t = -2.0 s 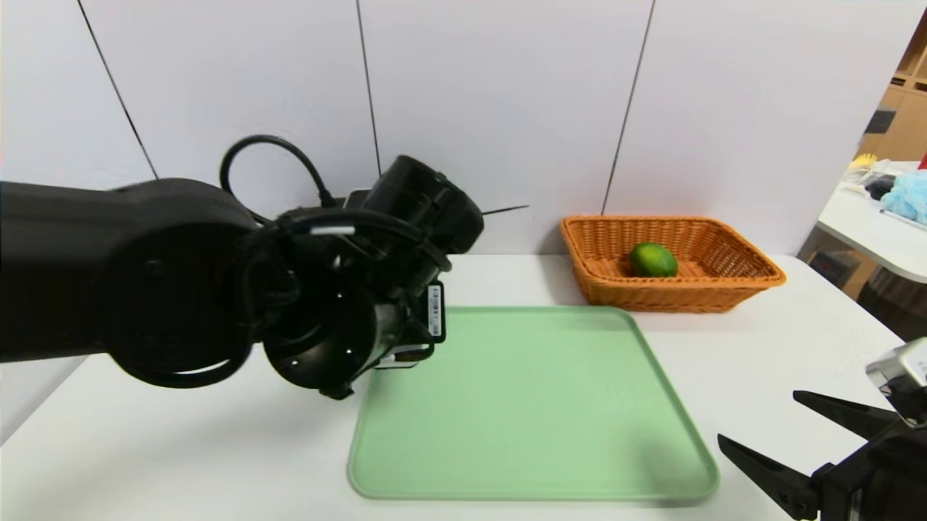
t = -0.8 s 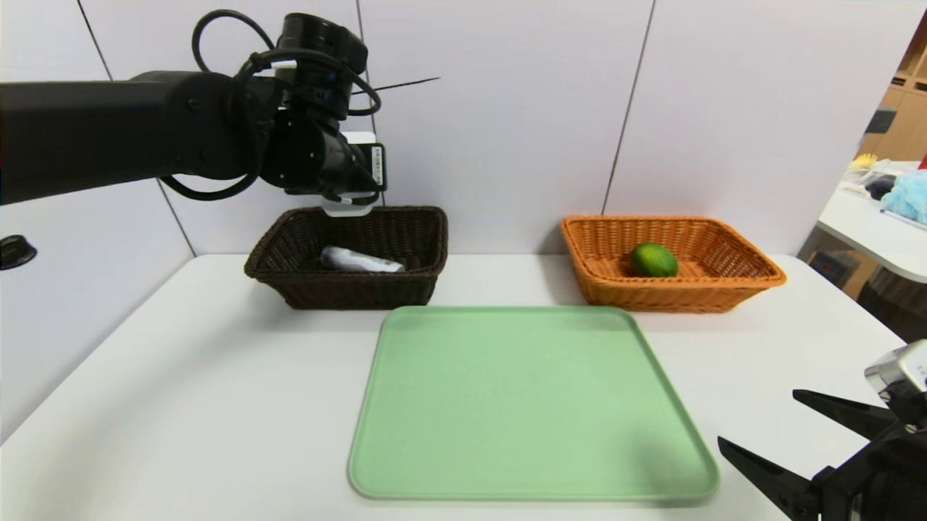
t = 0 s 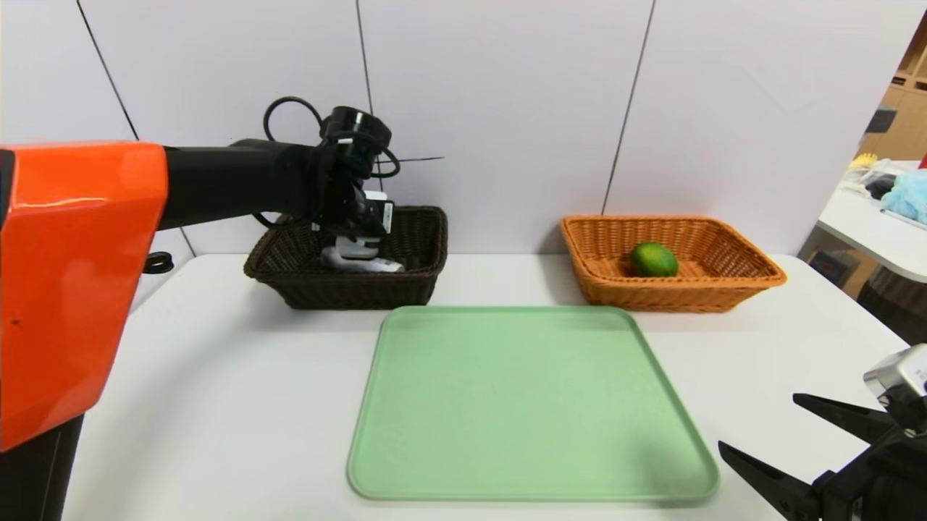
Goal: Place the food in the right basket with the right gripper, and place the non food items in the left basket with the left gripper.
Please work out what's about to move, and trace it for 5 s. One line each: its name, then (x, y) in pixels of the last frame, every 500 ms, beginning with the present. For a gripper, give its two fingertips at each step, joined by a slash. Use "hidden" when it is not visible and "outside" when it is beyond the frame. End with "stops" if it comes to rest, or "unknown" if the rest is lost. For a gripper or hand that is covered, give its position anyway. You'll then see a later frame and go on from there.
white rectangular box: (361, 226) (358, 238) (358, 247) stops
robot's left gripper: (345, 222)/(380, 224) (345, 238)/(378, 240) (341, 241)/(384, 243) (334, 230)/(385, 231) (302, 217)/(366, 218) (220, 233)/(304, 234) (108, 308)/(213, 308) (2, 386)/(124, 380) outside/(46, 422) outside/(7, 472) outside/(1, 511)
robot's right gripper: (731, 437)/(806, 394) (728, 439)/(803, 395) (723, 438)/(797, 393) (721, 439)/(794, 395) (721, 433)/(796, 390) (728, 407)/(809, 369) (747, 395)/(839, 364) (797, 383)/(904, 358) (888, 395)/outside outside outside

